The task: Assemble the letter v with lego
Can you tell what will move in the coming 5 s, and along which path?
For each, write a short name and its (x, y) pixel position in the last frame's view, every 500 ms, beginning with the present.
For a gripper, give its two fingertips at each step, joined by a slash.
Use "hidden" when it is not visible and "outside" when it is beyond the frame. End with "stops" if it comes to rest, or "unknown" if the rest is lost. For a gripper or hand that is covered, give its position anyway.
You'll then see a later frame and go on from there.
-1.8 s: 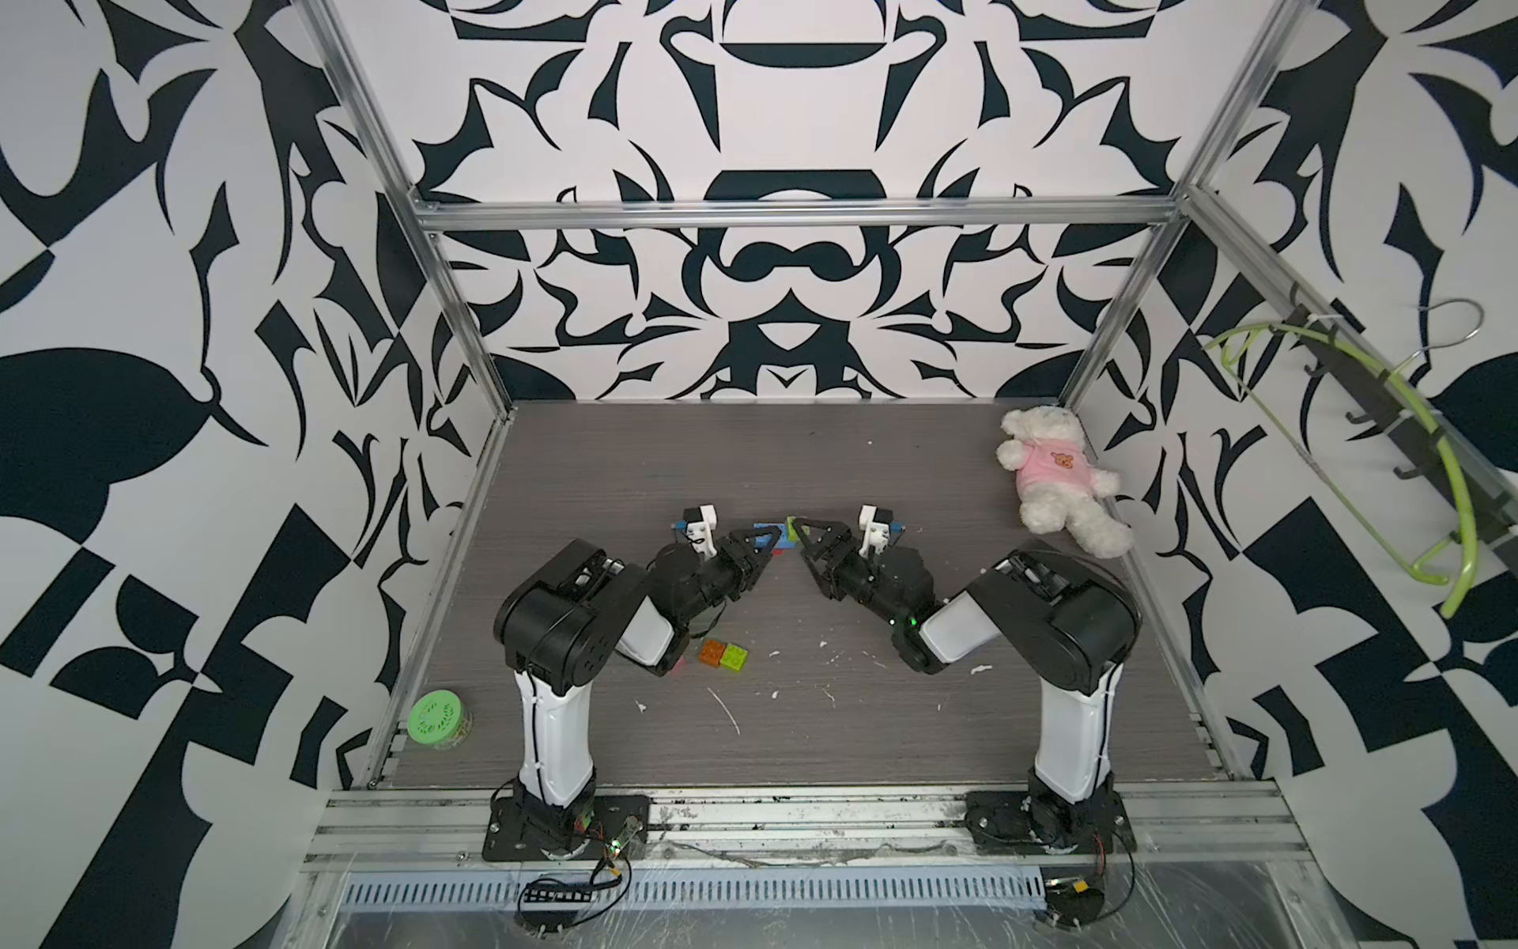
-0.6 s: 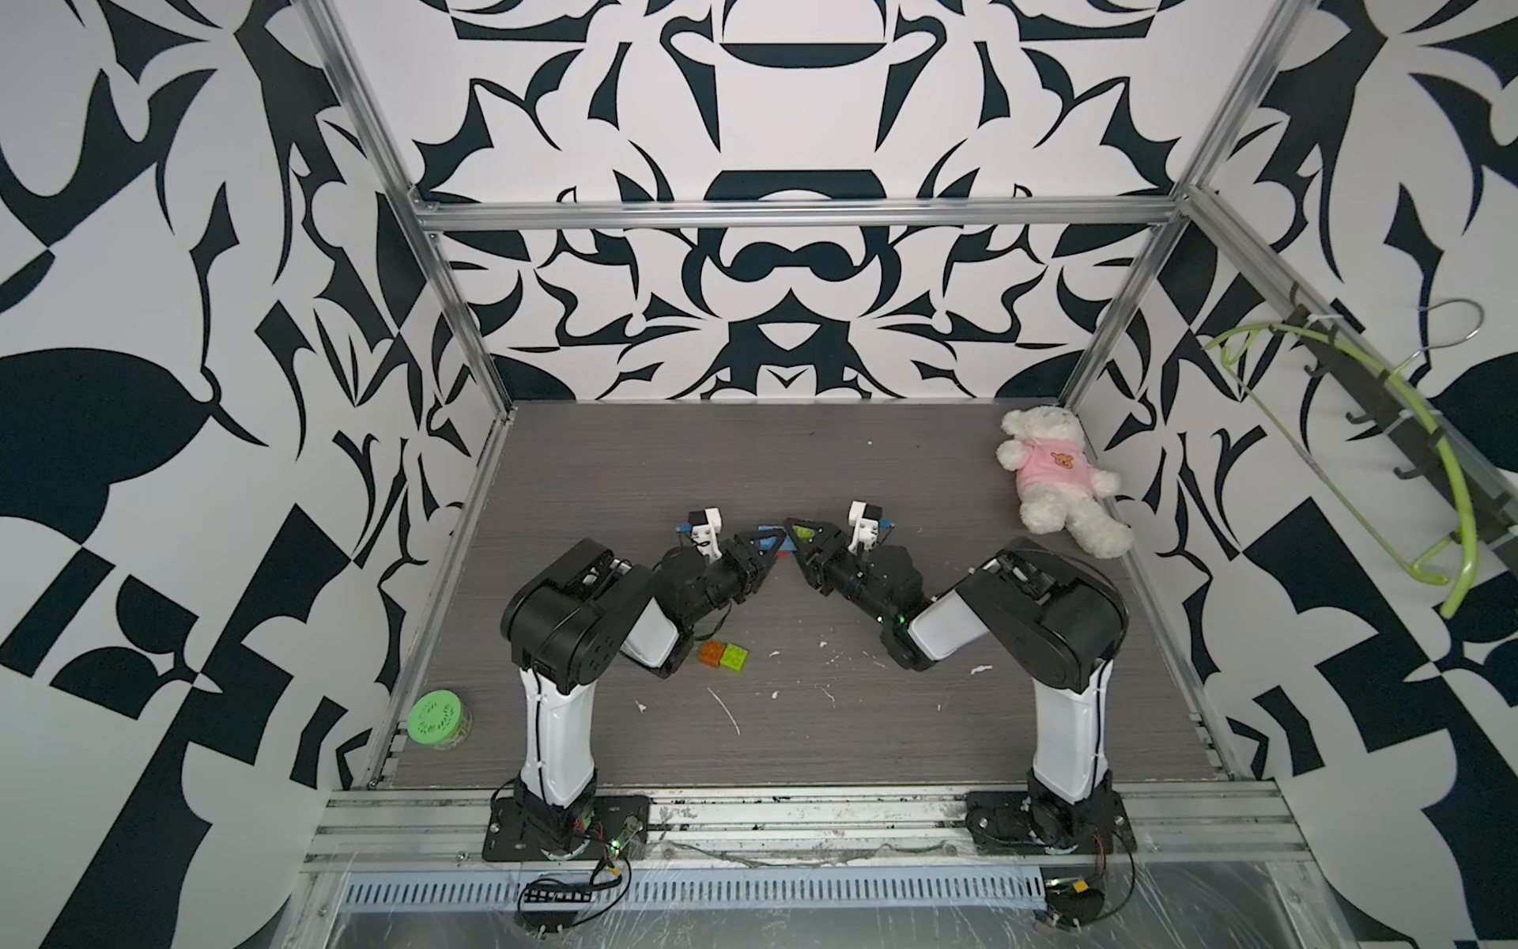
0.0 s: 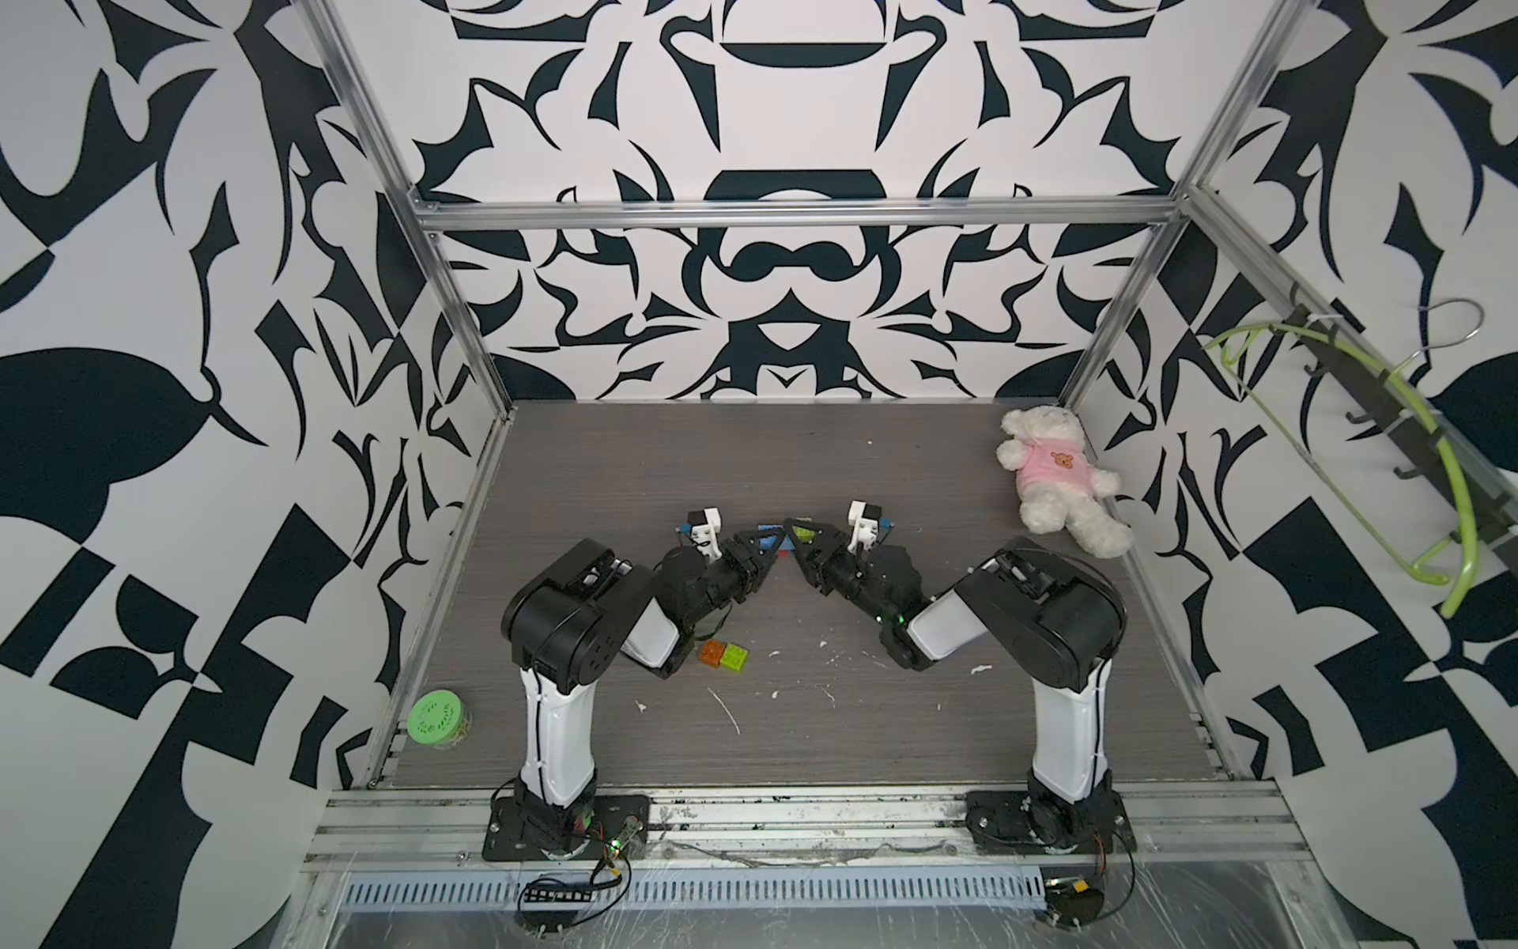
blue lego brick: (780, 541) (785, 553) (785, 573) stops
red lego brick: (788, 550) (790, 562) (792, 582) stops
lime green lego brick: (802, 534) (804, 546) (809, 571) stops
left gripper: (780, 531)/(776, 553) (778, 534)/(771, 548) (734, 533)/(730, 546) (705, 541)/(705, 560) (686, 598)/(690, 617) (676, 636)/(681, 657) (672, 648)/(679, 666) (671, 650)/(678, 667) (673, 646)/(681, 662) stops
right gripper: (788, 520)/(795, 546) (785, 534)/(795, 558) (794, 557)/(804, 580) stops

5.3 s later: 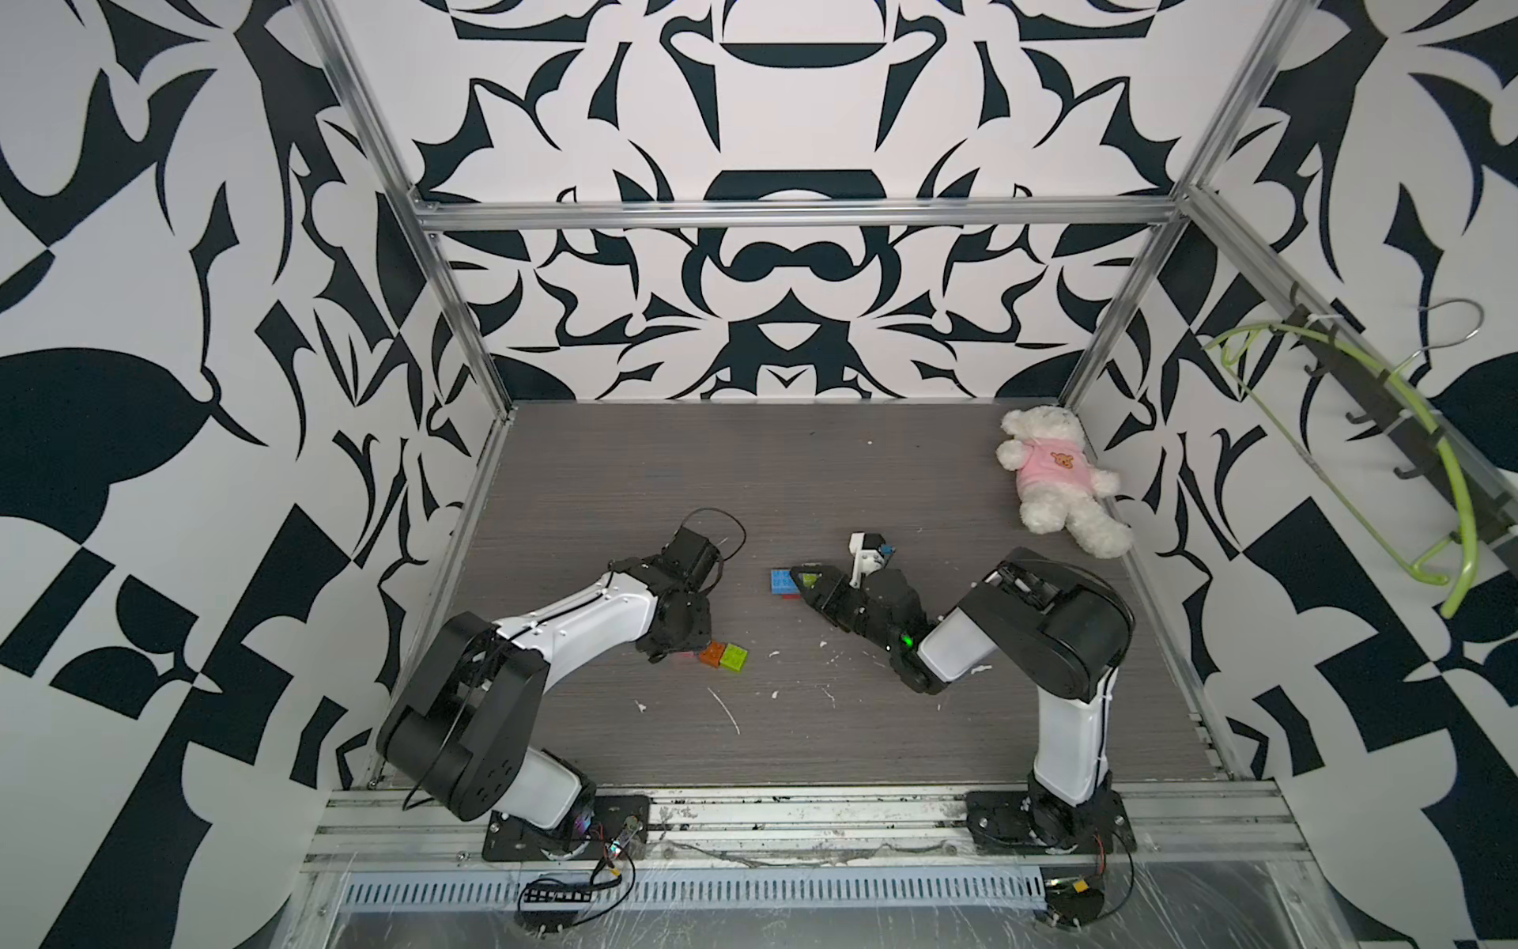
left gripper: (681, 638)/(690, 652) (683, 627)/(692, 641) (731, 594)/(741, 608) (771, 569)/(780, 584) (772, 569)/(782, 584) (773, 569)/(783, 584) (773, 569)/(783, 584) (773, 569)/(783, 584) (773, 569)/(783, 584) (773, 569)/(783, 584) (775, 555)/(791, 568)

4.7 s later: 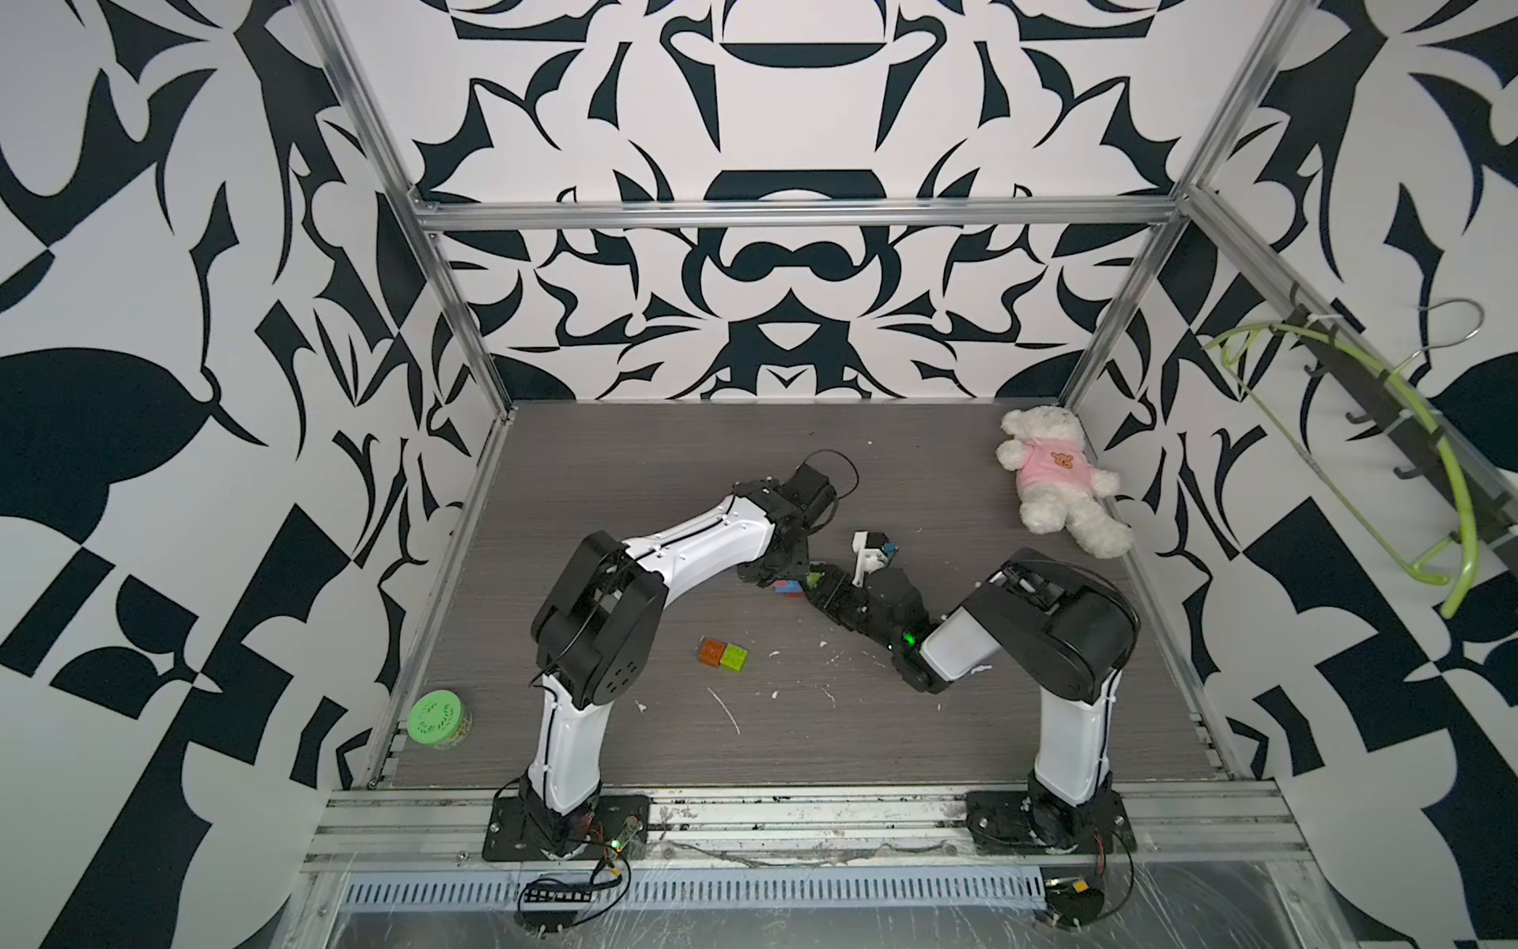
blue lego brick: (790, 584) (792, 581) (805, 576) (812, 574) (814, 574) (816, 574) stops
red lego brick: (795, 591) (797, 588) (810, 585) (817, 584) (819, 584) (821, 584) stops
lime green lego brick: (813, 579) (813, 579) (826, 574) (834, 572) (836, 573) (837, 574) stops
pink lego brick: hidden (776, 574) (790, 569) (798, 567) (800, 567) (802, 567) stops
left gripper: (773, 569)/(783, 584) (776, 548)/(795, 560) (729, 613)/(740, 631) (704, 644)/(711, 665) (698, 646)/(706, 666) (694, 646)/(704, 665) (708, 634)/(716, 651) (745, 605)/(747, 621) (745, 600)/(747, 624) (742, 620)/(746, 643) (739, 640)/(745, 664)
right gripper: (797, 569)/(806, 593) (795, 567)/(806, 591) (807, 562)/(821, 588) (815, 560)/(829, 586) (817, 561)/(831, 586) (818, 562)/(832, 586) stops

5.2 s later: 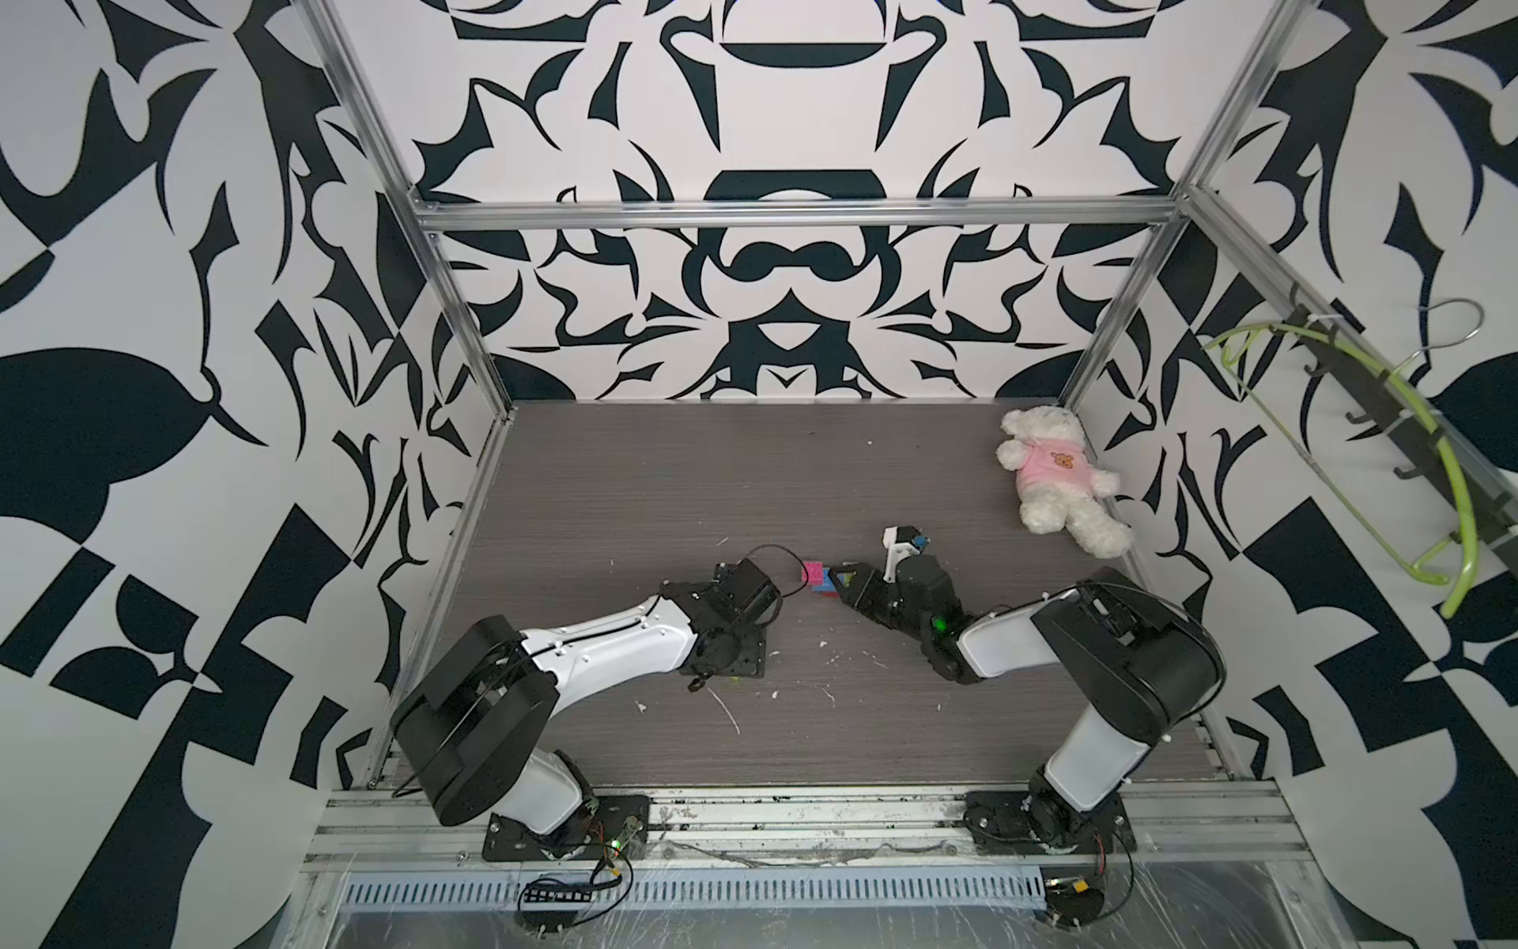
left gripper: (738, 650)/(745, 674) (736, 659)/(745, 677) (758, 627)/(768, 642) (795, 569)/(806, 581) (795, 569)/(806, 581) (792, 561)/(804, 573) (797, 563)/(810, 574) (799, 567)/(813, 577) (799, 567)/(813, 577) (799, 564)/(813, 573) (798, 555)/(812, 564)

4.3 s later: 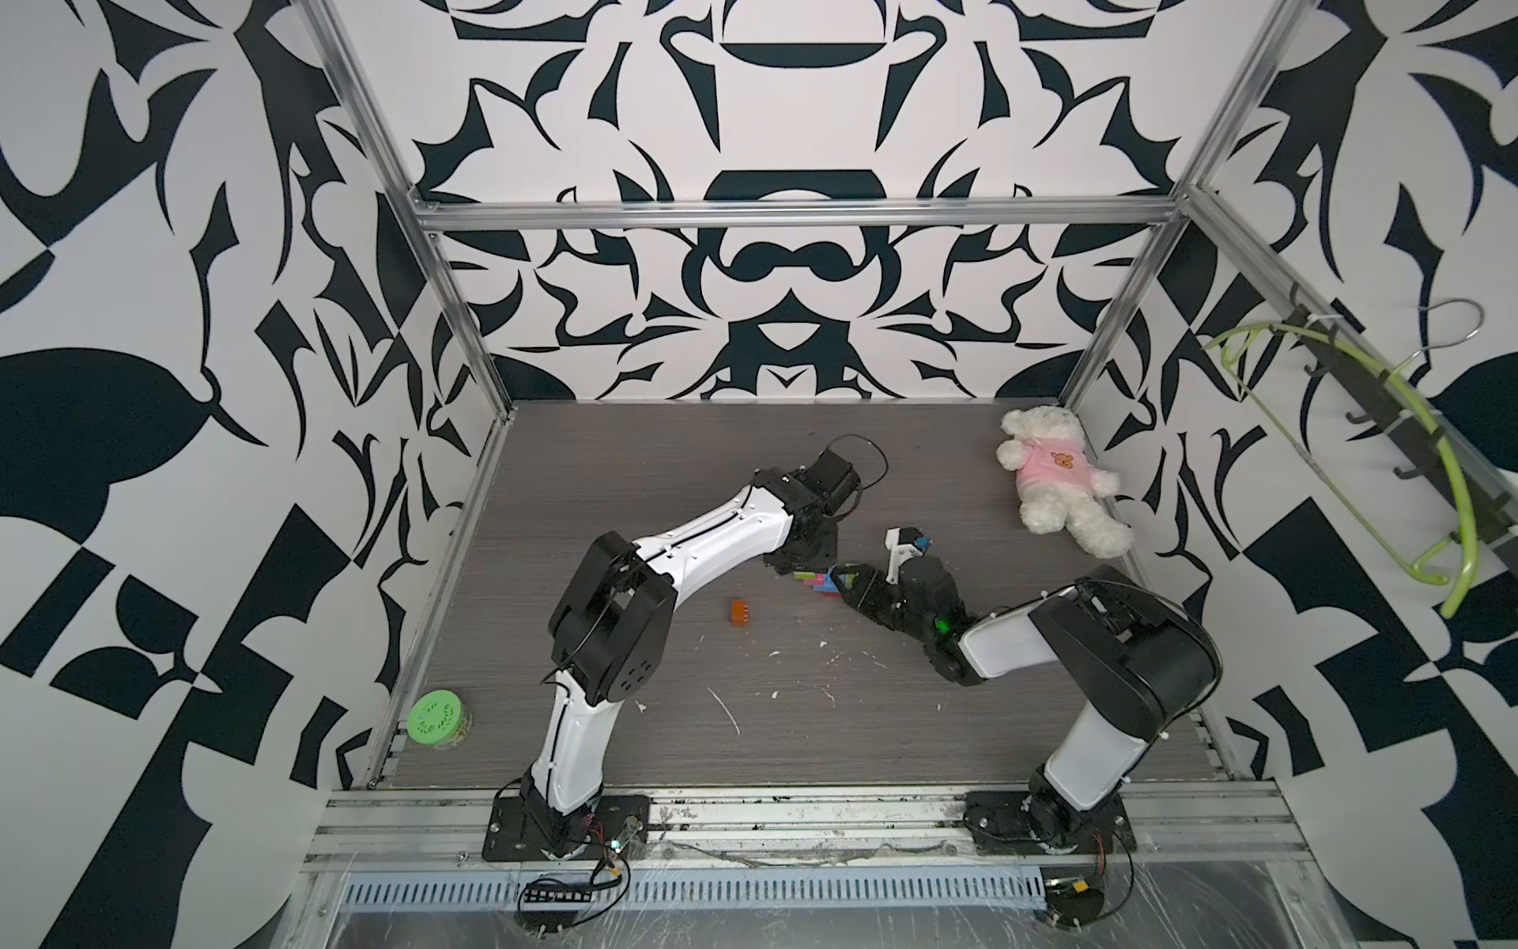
left gripper: (799, 567)/(813, 577) (799, 558)/(813, 568) (798, 550)/(812, 559) (797, 541)/(811, 550) (790, 546)/(804, 558) (766, 553)/(780, 565) (756, 557)/(770, 569) (745, 560)/(759, 572) (733, 562)/(747, 574) stops

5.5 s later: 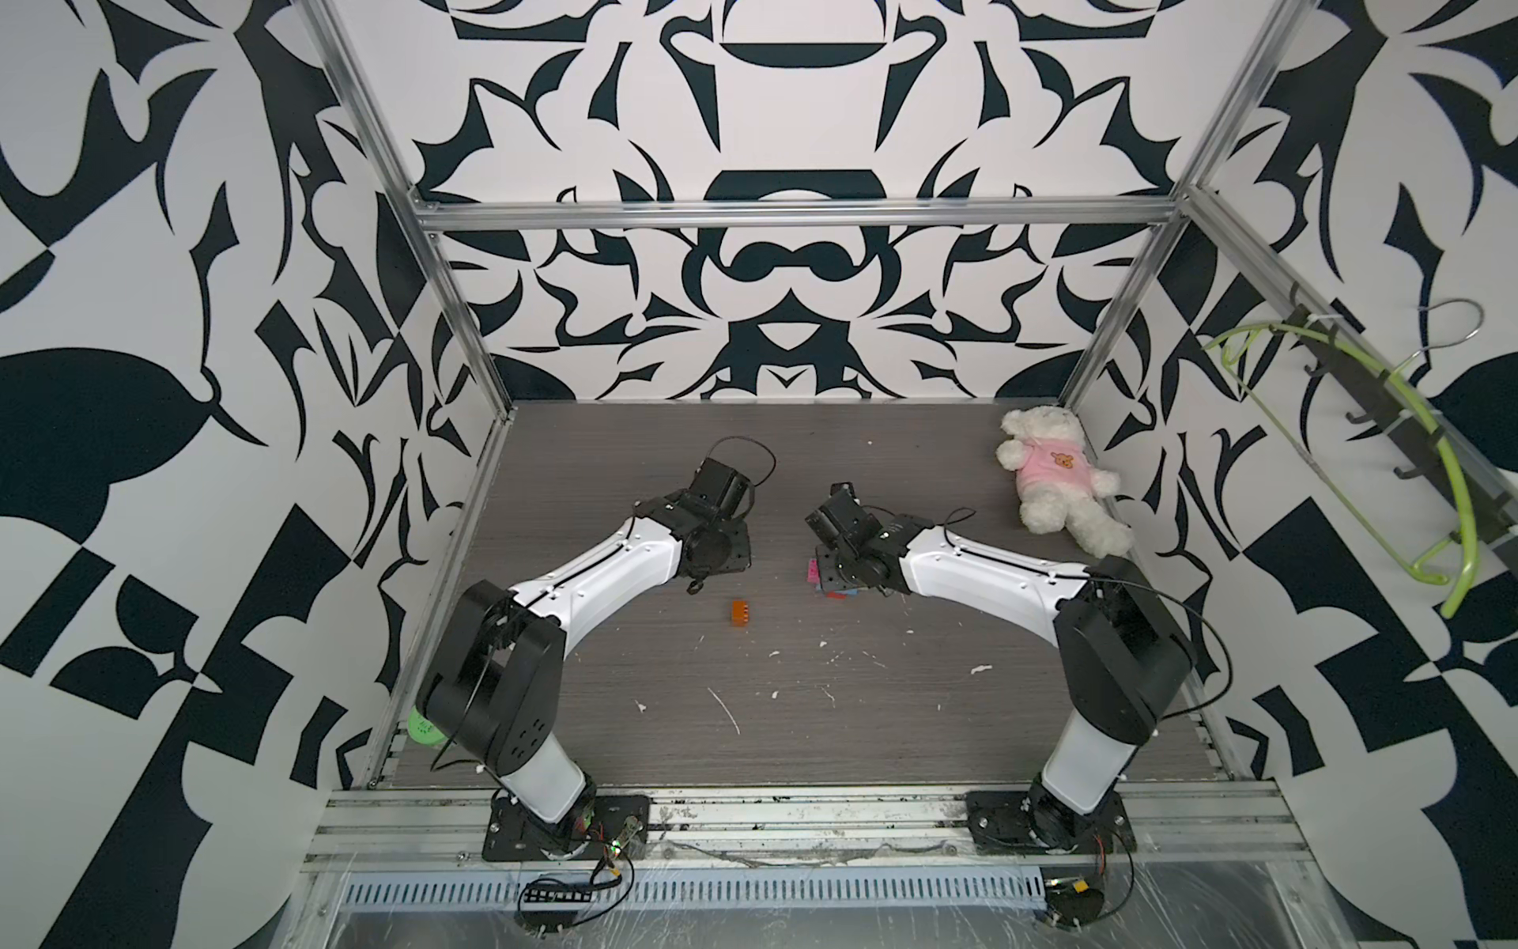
blue lego brick: (835, 584) (835, 584) (835, 584) hidden hidden hidden hidden (828, 579) (826, 577) (809, 584) (797, 584)
red lego brick: (835, 591) (832, 591) (832, 591) hidden hidden hidden hidden hidden (840, 586) (816, 598) (791, 596)
lime green lego brick: hidden (859, 579) (859, 581) hidden hidden hidden hidden (840, 562) (838, 557) (825, 569) (815, 574)
pink lego brick: (818, 572) (816, 572) hidden hidden (813, 588) (813, 588) (813, 587) (813, 586) (810, 575) (795, 574) (788, 567)
left gripper: (726, 560)/(740, 572) (723, 560)/(738, 572) (712, 562)/(726, 574) (709, 562)/(723, 574) (709, 562)/(723, 574) (707, 561)/(721, 573) (702, 560)/(717, 571) (698, 558)/(712, 570) stops

